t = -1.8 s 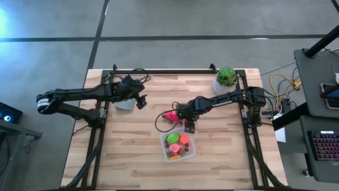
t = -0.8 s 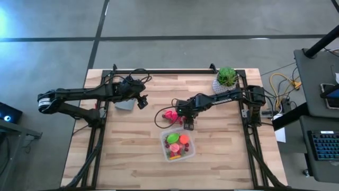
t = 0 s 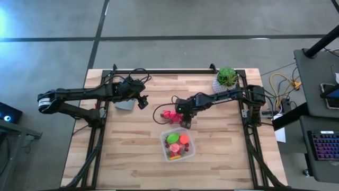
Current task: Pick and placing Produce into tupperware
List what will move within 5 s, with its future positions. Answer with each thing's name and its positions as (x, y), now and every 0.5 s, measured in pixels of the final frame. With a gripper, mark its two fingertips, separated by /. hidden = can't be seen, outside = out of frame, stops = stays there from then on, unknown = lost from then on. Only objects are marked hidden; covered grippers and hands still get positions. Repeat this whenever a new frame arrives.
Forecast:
red toy strawberry: (181, 116) (181, 115) (181, 114) (181, 113) (181, 113) (181, 113) hidden hidden hidden (188, 150) (188, 150)
robot's left gripper: (143, 87)/(148, 94) (143, 87)/(148, 94) (143, 87)/(148, 94) (143, 87)/(148, 94) (143, 87)/(148, 94) (143, 87)/(148, 94) (143, 87)/(148, 94) (143, 87)/(148, 94) (143, 87)/(148, 94) (144, 87)/(149, 94) (151, 87)/(156, 94)
robot's right gripper: (184, 119)/(185, 116) (181, 117)/(184, 110) (181, 117)/(185, 110) (181, 116)/(184, 109) (184, 115)/(185, 110) (183, 114)/(185, 110) (182, 122)/(183, 117) (187, 142)/(188, 136) (185, 137)/(187, 128) (185, 125)/(189, 118) (188, 124)/(191, 116)

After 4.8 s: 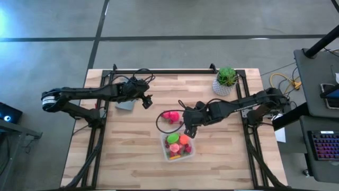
robot's left gripper: (147, 87)/(152, 94) (160, 90)/(166, 96) (148, 89)/(152, 97) (133, 91)/(137, 99) (134, 92)/(138, 100) (137, 91)/(140, 99) (137, 92)/(141, 100) (137, 92)/(141, 100) (140, 89)/(143, 96) (145, 94)/(148, 101) (147, 100)/(150, 107)
robot's right gripper: (186, 124)/(190, 117) (190, 124)/(194, 116) (187, 121)/(192, 115) (184, 120)/(190, 116) (180, 123)/(186, 120) (180, 126)/(185, 122) (180, 125)/(184, 122) (180, 123)/(182, 122) (185, 115)/(187, 114) (184, 129)/(185, 127) (183, 139)/(186, 134)

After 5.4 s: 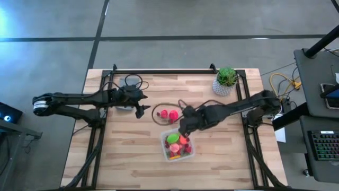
purple grape: (158, 114) (158, 114) (158, 114) (158, 114) (158, 114) (159, 114) (156, 117) (164, 133) (170, 144) (168, 148) (168, 150)
robot's left gripper: (148, 97)/(151, 105) (153, 104)/(153, 112) (158, 109)/(157, 117) (159, 110)/(158, 118) (159, 112)/(159, 117) (160, 113)/(160, 116) (157, 113)/(157, 115) (166, 133)/(165, 134) (172, 138)/(171, 143) (160, 111)/(160, 120) (157, 103)/(157, 112)
robot's right gripper: (184, 126)/(191, 119) (190, 112)/(198, 107) (191, 112)/(199, 107) (192, 113)/(200, 108) (192, 113)/(200, 108) (192, 113)/(200, 108) (192, 113)/(200, 108) (193, 119)/(200, 113) (199, 126)/(207, 120) (199, 125)/(207, 119) (197, 122)/(205, 117)

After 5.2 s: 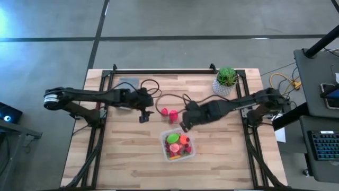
large pink toy fruit: (173, 115) (173, 115) (173, 115) (173, 115) (174, 115) (175, 115) (175, 115) (178, 125) (182, 134) (184, 144) (184, 147)
robot's left gripper: (153, 103)/(154, 111) (143, 102)/(144, 111) (142, 104)/(143, 112) (143, 103)/(145, 112) (143, 103)/(145, 111) (143, 103)/(145, 111) (143, 103)/(145, 111) (144, 103)/(145, 111) (145, 103)/(147, 112) (155, 106)/(155, 115) (163, 107)/(162, 115)
robot's right gripper: (187, 122)/(195, 117) (177, 117)/(180, 109) (173, 115)/(176, 107) (173, 114)/(177, 107) (173, 117)/(177, 110) (172, 119)/(176, 112) (173, 118)/(177, 111) (177, 116)/(181, 110) (181, 141)/(184, 133) (180, 143)/(186, 133) (184, 142)/(192, 134)

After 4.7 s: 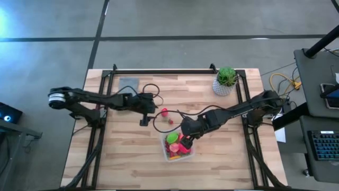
medium pink toy fruit: (164, 112) (164, 112) (165, 114) (165, 114) (165, 114) (165, 114) (166, 114) (166, 129) (166, 143) (168, 148) (169, 151)
robot's left gripper: (158, 108)/(157, 116) (165, 105)/(164, 113) (165, 108)/(164, 116) (167, 109)/(166, 117) (168, 109)/(167, 117) (167, 110)/(166, 116) (168, 111)/(167, 117) (166, 120)/(165, 127) (169, 139)/(167, 146) (167, 134)/(166, 145) (148, 116)/(150, 127)
robot's right gripper: (183, 143)/(191, 133) (185, 142)/(193, 133) (185, 141)/(193, 132) (185, 140)/(194, 132) (186, 140)/(194, 131) (186, 140)/(194, 131) (186, 140)/(194, 131) (188, 139)/(196, 130) (192, 136)/(201, 126) (193, 139)/(202, 130) (183, 125)/(192, 117)

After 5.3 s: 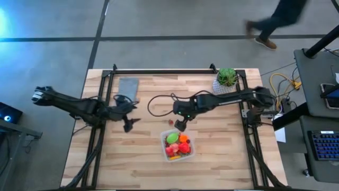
small red strawberry: (171, 121) (170, 121) (170, 121) hidden hidden hidden hidden hidden (181, 141) stops
robot's left gripper: (138, 108)/(141, 118) (131, 102)/(136, 111) (131, 103)/(135, 113) (131, 103)/(136, 113) (131, 103)/(136, 112) (132, 103)/(137, 112) (134, 103)/(139, 113) (138, 110)/(142, 119) (137, 105)/(139, 116) (136, 112)/(132, 123) (129, 106)/(127, 116)
robot's right gripper: (179, 125)/(185, 115) (171, 127)/(176, 116) (169, 127)/(172, 118) (170, 126)/(173, 118) (171, 123)/(173, 117) (172, 121)/(174, 117) (177, 127)/(179, 124) (181, 141)/(184, 136) (180, 126)/(185, 117) (179, 137)/(179, 128) (199, 123)/(196, 116)

